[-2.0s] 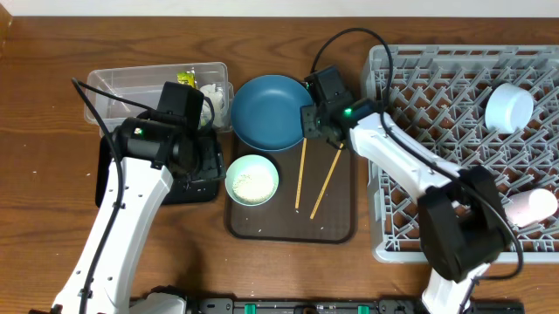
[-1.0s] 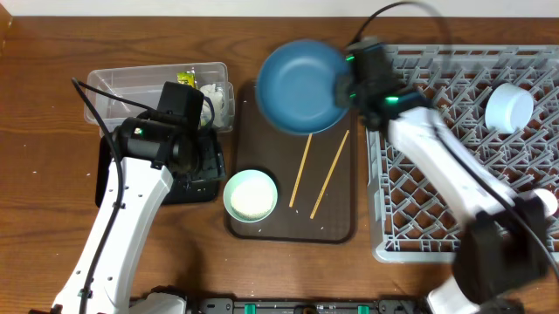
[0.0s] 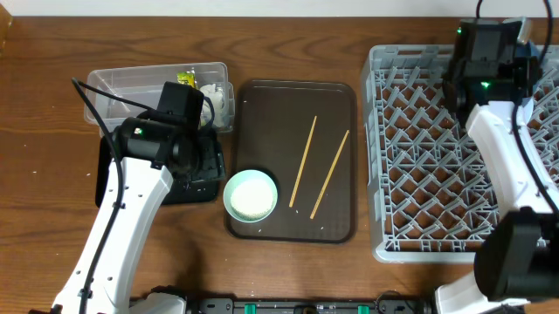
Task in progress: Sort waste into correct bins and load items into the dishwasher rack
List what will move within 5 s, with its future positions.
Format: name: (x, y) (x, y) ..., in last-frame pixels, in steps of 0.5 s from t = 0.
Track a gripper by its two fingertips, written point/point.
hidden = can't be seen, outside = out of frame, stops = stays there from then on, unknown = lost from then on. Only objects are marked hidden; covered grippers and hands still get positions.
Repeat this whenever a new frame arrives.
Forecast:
blue plate: (515, 66) (500, 66) (488, 65) (479, 67) (472, 73) (465, 78) (460, 82) stops
robot's left gripper: (181, 174)/(217, 168) (181, 173)/(217, 168) (181, 173)/(217, 168) (181, 173)/(217, 168) (181, 173)/(217, 168) (181, 173)/(217, 168) (189, 172)/(225, 168) (236, 178)/(269, 183) (264, 189)/(294, 198) (271, 196)/(287, 200) (278, 198)/(279, 198)
robot's right gripper: (537, 71)/(537, 71) (514, 69)/(514, 69) (504, 59)/(504, 59) (489, 56)/(489, 56) (465, 78)/(483, 71) (436, 103)/(476, 96) (393, 146)/(428, 138) (388, 149)/(421, 141) stops

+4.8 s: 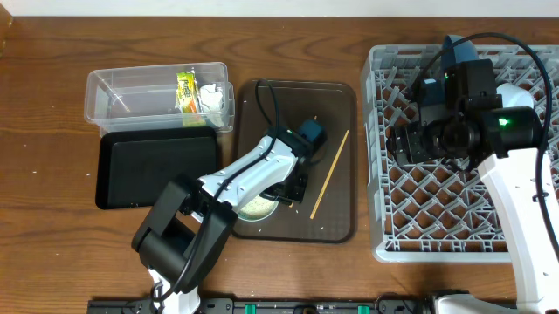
mint green bowl: (252, 195) (250, 190) (215, 166) (189, 157) (181, 154) (178, 152) (174, 150) (174, 150) (175, 153) (177, 157) (209, 165)
white rice: (254, 197) (252, 192) (217, 170) (183, 164) (176, 167) (176, 171) (176, 176) stops
robot's left gripper: (276, 197)/(282, 199) (275, 198)/(276, 199) (241, 169)/(242, 169) (200, 147)/(201, 147) (174, 145)/(175, 144) (177, 139)/(177, 139) (166, 137)/(165, 137) (165, 137)/(165, 136) (166, 140)/(166, 140) (169, 144)/(169, 143) (224, 160)/(225, 159)

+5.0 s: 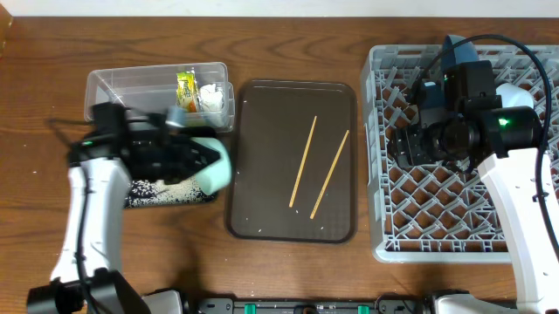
blue plate: (460, 82) (460, 82) (460, 82) (460, 82) (460, 82) (460, 82) (460, 82) (452, 88) (438, 99) (425, 109) (422, 113)
mint green bowl: (209, 165) (258, 183) (262, 185) (267, 186) (269, 187) (272, 187) (294, 165) (357, 137) (442, 115) (527, 92) hidden
robot's left gripper: (224, 160)/(225, 159) (279, 189)/(280, 190) (277, 191)/(291, 196) (211, 188)/(234, 186) (183, 190)/(212, 182) (183, 190)/(212, 182) (183, 190)/(212, 182) (183, 188)/(212, 180) stops
robot's right gripper: (388, 152)/(421, 145) (388, 152)/(421, 145) (388, 152)/(421, 144) (362, 146)/(393, 134) (302, 164)/(330, 151) (293, 185)/(301, 181) (304, 169)/(304, 169) (402, 128)/(402, 128) (502, 110)/(502, 110) outside outside

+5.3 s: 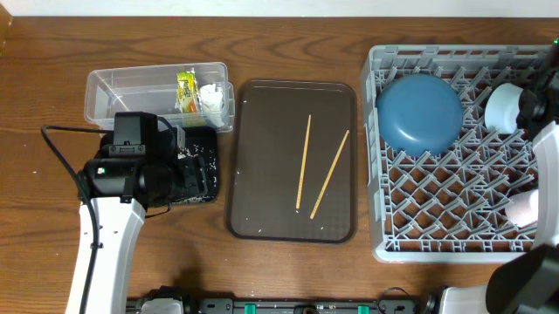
robot's right gripper: outside outside outside outside (543, 133)/outside (509, 121)/(544, 130) (400, 119)/(425, 122) (315, 153)/(343, 147) (299, 173)/(329, 170) (314, 175)/(341, 179) (317, 183)/(328, 185)

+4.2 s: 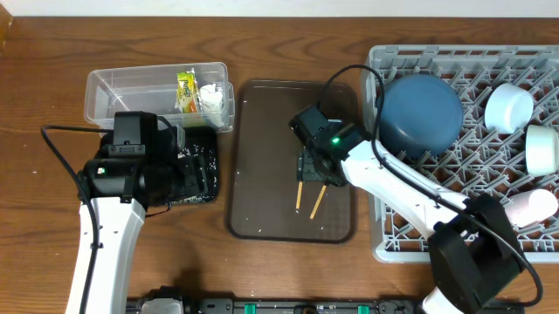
wooden chopstick: (329, 174) (328, 174) (327, 174) (326, 174) (359, 158) (375, 158) (379, 170) (383, 181) stops
robot's right gripper: (308, 171)/(340, 172) (316, 182)/(339, 185) (323, 185)/(325, 185) (325, 186)/(325, 186) (357, 172)/(357, 172) (395, 175)/(395, 175) (390, 194)/(390, 194) (385, 194)/(395, 194) (381, 174)/(393, 174) (310, 145)/(332, 141) (291, 172)/(312, 169)

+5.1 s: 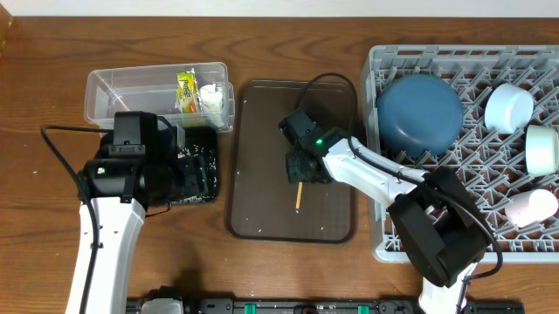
wooden chopstick: (304, 162) (313, 156) (321, 150) (360, 141) (388, 161) (386, 176) (384, 180) (382, 181) stops
robot's left gripper: (182, 184)/(212, 176) (182, 184)/(212, 176) (182, 184)/(212, 176) (182, 184)/(212, 176) (182, 184)/(212, 176) (182, 184)/(212, 176) (182, 184)/(212, 176) (182, 184)/(212, 176) (212, 176)/(242, 181) (195, 203)/(227, 207) (166, 189)/(204, 192)
robot's right gripper: (295, 173)/(312, 170) (319, 182)/(319, 182) (321, 187)/(321, 187) (368, 162)/(368, 162) (394, 182)/(394, 182) (385, 198)/(386, 198) (384, 195)/(388, 195) (383, 172)/(390, 172) (393, 135)/(410, 135) (407, 177)/(449, 183) (414, 186)/(461, 192)

